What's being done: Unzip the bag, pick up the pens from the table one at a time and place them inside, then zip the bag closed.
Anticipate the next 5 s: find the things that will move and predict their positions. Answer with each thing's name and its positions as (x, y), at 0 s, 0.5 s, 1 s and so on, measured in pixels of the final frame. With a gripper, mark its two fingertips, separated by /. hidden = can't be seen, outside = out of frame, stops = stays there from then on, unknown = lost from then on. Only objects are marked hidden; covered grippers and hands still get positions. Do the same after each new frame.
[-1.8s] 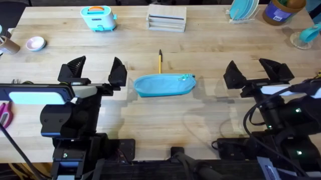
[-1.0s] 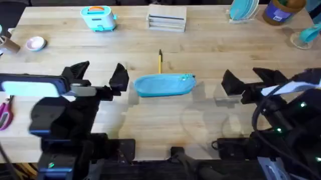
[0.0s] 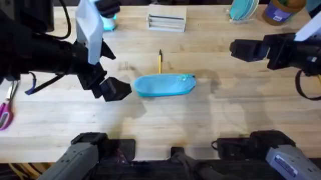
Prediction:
robot's left gripper: (117, 57)/(131, 83) (128, 64)/(133, 92) (139, 65)/(142, 90) (147, 68)/(148, 92) (146, 68)/(148, 92) (146, 78)/(147, 85) (146, 81)/(146, 81) stops
robot's right gripper: (233, 44)/(260, 42) (234, 41)/(260, 39) (233, 41)/(260, 39) (233, 41)/(260, 39) (233, 41)/(260, 39) (233, 41)/(260, 39) (224, 41)/(244, 46) (194, 56)/(212, 67) (192, 61)/(207, 81) (181, 72)/(196, 88) (181, 73)/(189, 83)

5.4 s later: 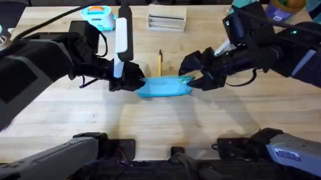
robot's left gripper: (146, 81)/(146, 81) (146, 81)/(146, 81) (146, 81)/(146, 81) (146, 81)/(146, 81) (146, 81)/(146, 81) (146, 81)/(146, 81) (145, 81)/(145, 81) (145, 80)/(145, 81) (145, 69)/(146, 93) (139, 68)/(140, 93) (128, 64)/(130, 95)
robot's right gripper: (182, 74)/(189, 82) (183, 76)/(188, 82) (185, 79)/(185, 80) (176, 71)/(176, 71) (160, 71)/(160, 71) (138, 77)/(138, 77) (134, 75)/(140, 77) (151, 62)/(164, 64) (157, 52)/(179, 45) (161, 56)/(172, 48) (171, 64)/(171, 64)

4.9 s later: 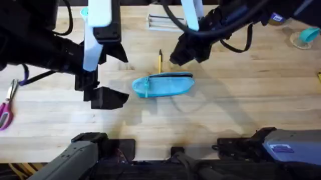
yellow pen with black cap: (160, 64) (160, 64) (160, 64) hidden hidden (165, 62) (165, 62) (165, 62) (165, 62) (165, 62) (167, 59)
robot's right gripper: (170, 59)/(170, 59) (167, 73)/(167, 73) (166, 75)/(166, 75) (163, 86)/(163, 85) (162, 97)/(162, 78) (160, 64)/(169, 39) (163, 34)/(185, 34) (160, 45)/(182, 48) (160, 52)/(181, 55) (158, 58)/(171, 57) (167, 56)/(167, 56)

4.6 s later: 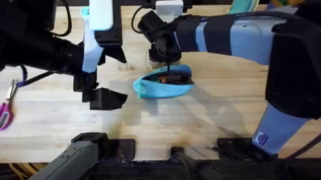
yellow pen with black cap: (165, 62) (167, 58) (174, 54) (184, 50) (186, 49) (186, 49) (186, 49) (187, 49) (189, 49) (189, 49) (191, 26)
robot's right gripper: (161, 57)/(169, 57) (167, 56)/(167, 56) (177, 29)/(178, 29) (179, 21)/(179, 21) (177, 29)/(198, 17) (177, 43)/(198, 39) (179, 43)/(200, 41) (178, 53)/(198, 51) (187, 52)/(191, 51) (189, 51)/(189, 51) (195, 28)/(195, 27)

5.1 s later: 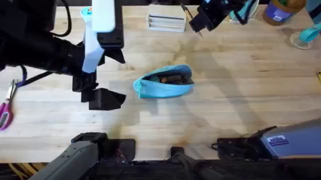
yellow pen with black cap: (192, 21) (184, 45) (176, 69) (170, 84) (167, 85) (166, 86) (166, 86) (166, 87) (166, 87) (166, 87) hidden
robot's left gripper: (126, 63)/(128, 94) (126, 63)/(128, 94) (126, 63)/(128, 94) (126, 63)/(128, 94) (126, 63)/(128, 94) (126, 63)/(128, 94) (125, 64)/(127, 95) (117, 70)/(116, 97) (123, 72)/(117, 94) (126, 74)/(120, 95) (126, 74)/(120, 94)
robot's right gripper: (194, 26)/(194, 26) (195, 35)/(195, 35) (184, 83)/(184, 82) (179, 83)/(179, 83) (169, 84)/(169, 84) (168, 96)/(162, 76) (168, 97)/(162, 75) (166, 88)/(166, 62) (161, 73)/(174, 46) (152, 68)/(178, 65) (132, 86)/(159, 85)

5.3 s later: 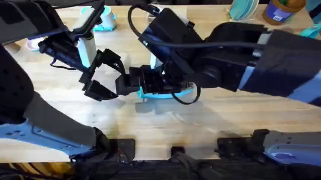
robot's left gripper: (126, 74)/(120, 94) (126, 74)/(120, 94) (126, 74)/(120, 94) (126, 74)/(120, 94) (126, 74)/(120, 94) (126, 74)/(120, 94) (126, 74)/(120, 94) (126, 73)/(121, 94) (137, 64)/(133, 85) (142, 66)/(139, 81) (140, 72)/(140, 72)
robot's right gripper: (126, 91)/(153, 90) (127, 88)/(151, 88) (127, 80)/(146, 80) (129, 76)/(146, 76) (135, 74)/(145, 75) (138, 74)/(142, 74) (139, 72)/(139, 72) (136, 69)/(136, 69) stops

